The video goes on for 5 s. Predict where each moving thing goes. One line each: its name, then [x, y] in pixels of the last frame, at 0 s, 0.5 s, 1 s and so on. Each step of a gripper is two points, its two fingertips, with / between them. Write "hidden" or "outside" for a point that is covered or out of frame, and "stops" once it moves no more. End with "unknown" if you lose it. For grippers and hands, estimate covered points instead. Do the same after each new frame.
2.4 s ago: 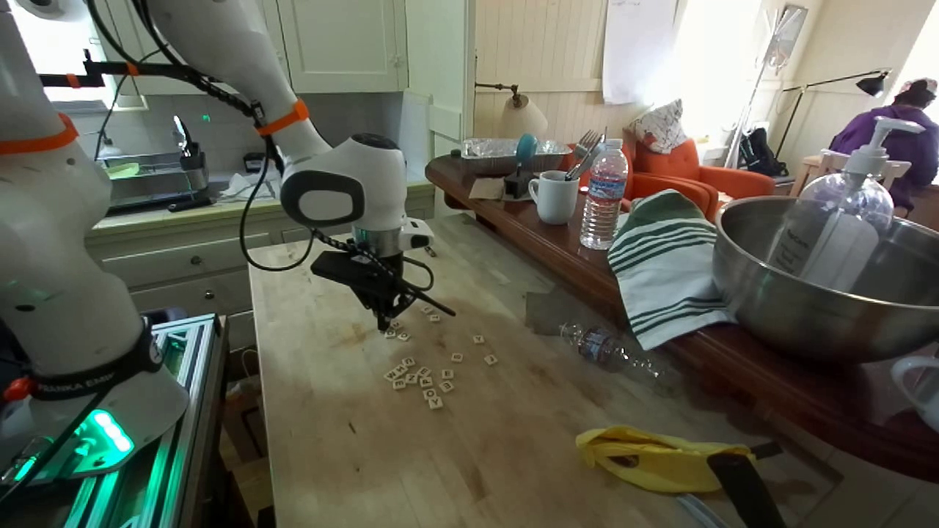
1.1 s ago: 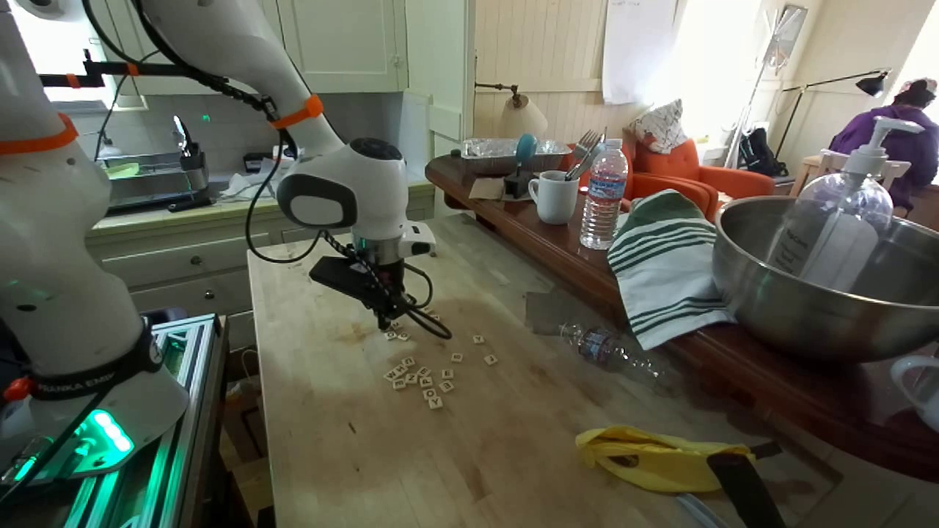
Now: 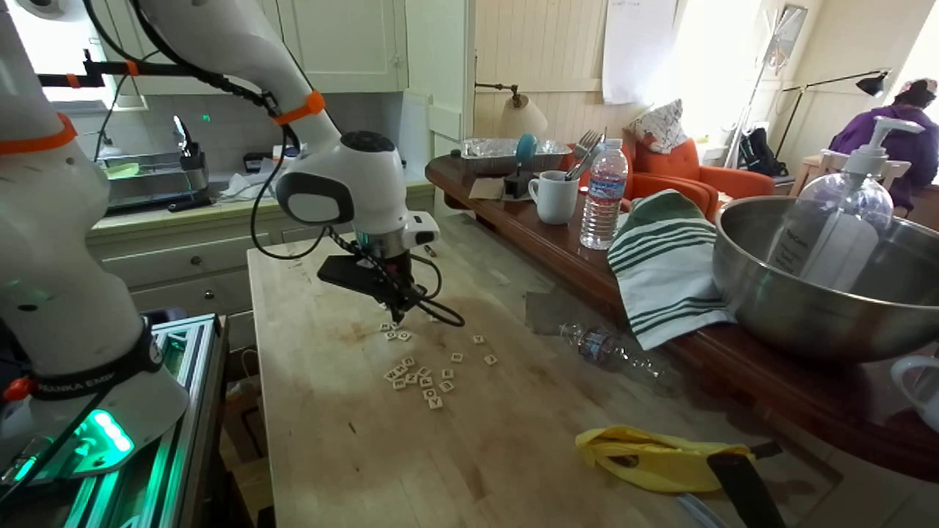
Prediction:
gripper: [399, 318]/[399, 318] [397, 321]/[397, 321] [404, 323]/[404, 323] [414, 327]/[413, 327] [419, 330]/[419, 330] [421, 336]/[421, 335] [410, 336]/[410, 336] [406, 336]/[406, 335] [403, 332]/[403, 331] [403, 323]/[403, 322] [394, 326]/[394, 326]

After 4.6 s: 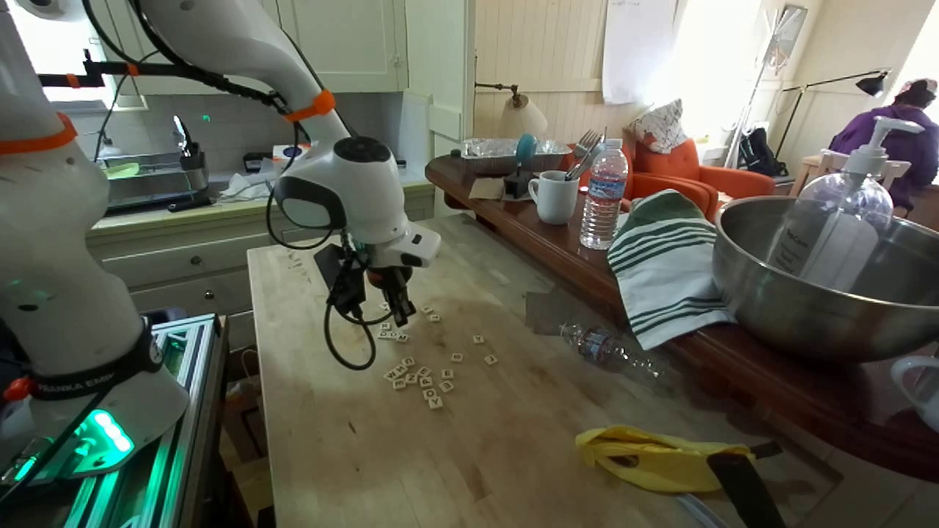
gripper: [402, 323]/[401, 323] [394, 326]/[394, 326] [394, 325]/[393, 324] [393, 320]/[393, 320] [392, 321]/[392, 321] [392, 321]/[391, 321] [391, 321]/[391, 321] [391, 321]/[390, 321] [389, 320]/[388, 320] stops

